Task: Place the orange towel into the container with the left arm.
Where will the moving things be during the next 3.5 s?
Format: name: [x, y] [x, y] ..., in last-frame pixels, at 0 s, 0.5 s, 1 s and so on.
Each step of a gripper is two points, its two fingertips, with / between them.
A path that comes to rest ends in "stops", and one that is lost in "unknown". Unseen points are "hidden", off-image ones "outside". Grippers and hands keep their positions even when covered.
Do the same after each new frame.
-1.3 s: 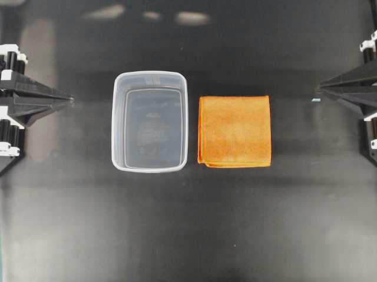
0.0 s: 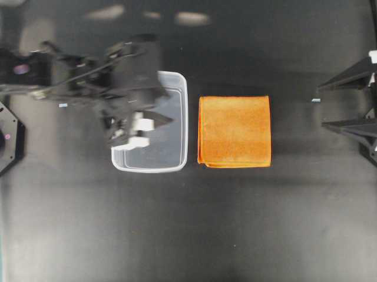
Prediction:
orange towel: [235, 132] [235, 132] [235, 132] [230, 128] [218, 120] [206, 112] [171, 113] [149, 114]
robot's left gripper: [172, 90]/[173, 120] [231, 103]/[230, 145] [244, 114]/[243, 151] [238, 120]/[237, 155] [240, 135]/[240, 140] [247, 109]/[246, 116] [166, 105]/[166, 112] [148, 104]/[148, 110]
robot's right gripper: [325, 130]/[319, 85] [336, 126]/[328, 81] [347, 121]/[337, 74] [355, 121]/[343, 73] stops

